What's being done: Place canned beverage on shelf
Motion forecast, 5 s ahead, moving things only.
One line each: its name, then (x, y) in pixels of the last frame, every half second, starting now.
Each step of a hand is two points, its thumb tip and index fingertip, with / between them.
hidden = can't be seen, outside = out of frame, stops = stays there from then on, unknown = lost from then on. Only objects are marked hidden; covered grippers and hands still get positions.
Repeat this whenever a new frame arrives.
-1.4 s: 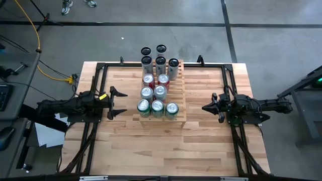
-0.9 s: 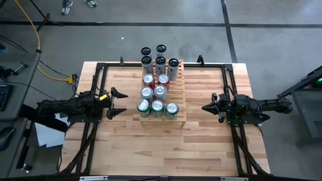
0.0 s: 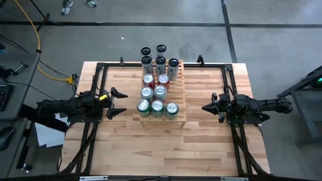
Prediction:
human hand: outside outside (0, 148)/(4, 144) (0, 142)/(3, 138) (0, 136)/(2, 130) (0, 135)/(3, 128) stops

